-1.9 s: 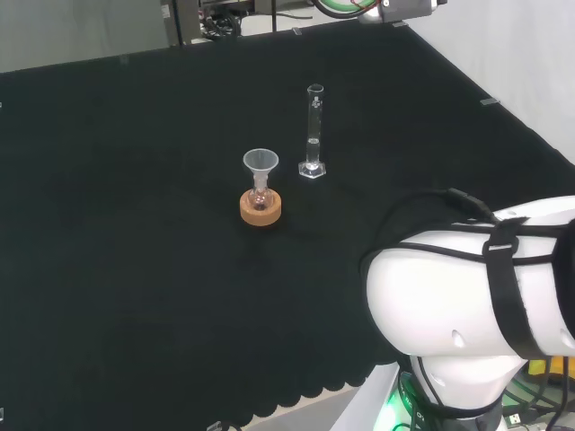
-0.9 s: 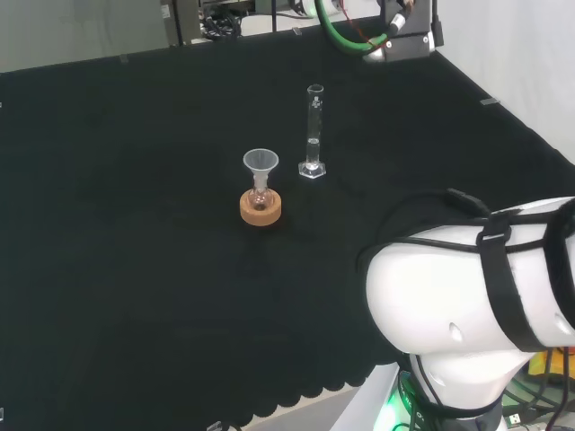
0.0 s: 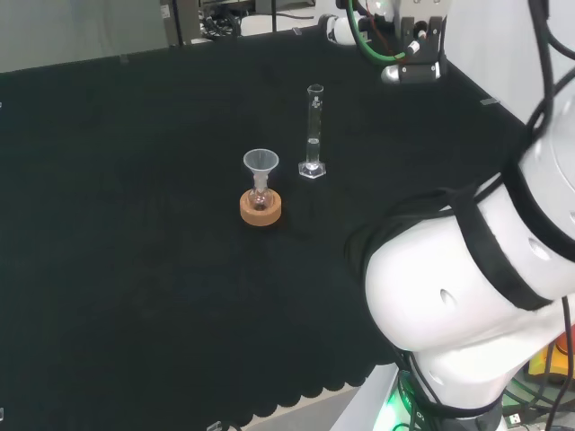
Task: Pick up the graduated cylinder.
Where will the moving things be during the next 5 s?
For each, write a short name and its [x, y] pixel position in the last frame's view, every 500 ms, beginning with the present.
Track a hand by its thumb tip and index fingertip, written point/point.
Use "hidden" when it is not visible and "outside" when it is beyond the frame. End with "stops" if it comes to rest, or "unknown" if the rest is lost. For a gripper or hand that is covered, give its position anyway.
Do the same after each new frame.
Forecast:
five-fingered robot hand: [321, 20]/[338, 3] [324, 44]/[342, 22] [324, 72]/[339, 40] [324, 83]/[339, 45] [323, 99]/[337, 60] [324, 117]/[335, 79] [324, 125]/[331, 89] [316, 132]/[318, 93] [310, 138]/[310, 97] [307, 141]/[305, 101] [307, 141]/[305, 103]

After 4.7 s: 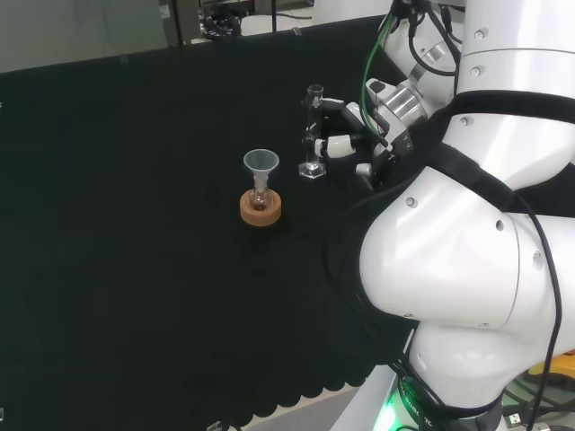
clear glass graduated cylinder: [314, 133] [314, 133] [314, 133] [314, 133] [314, 133] [314, 133] [314, 130] [315, 124] [316, 120] [319, 119] [323, 117]
five-fingered robot hand: [305, 142]/[304, 103] [307, 141]/[305, 104] [305, 140]/[301, 106] [305, 138]/[301, 108] [306, 136]/[302, 109] [307, 134]/[302, 111] [308, 130]/[302, 112] [306, 126]/[300, 108] [305, 125]/[299, 107] [308, 124]/[300, 109] [314, 126]/[304, 110]

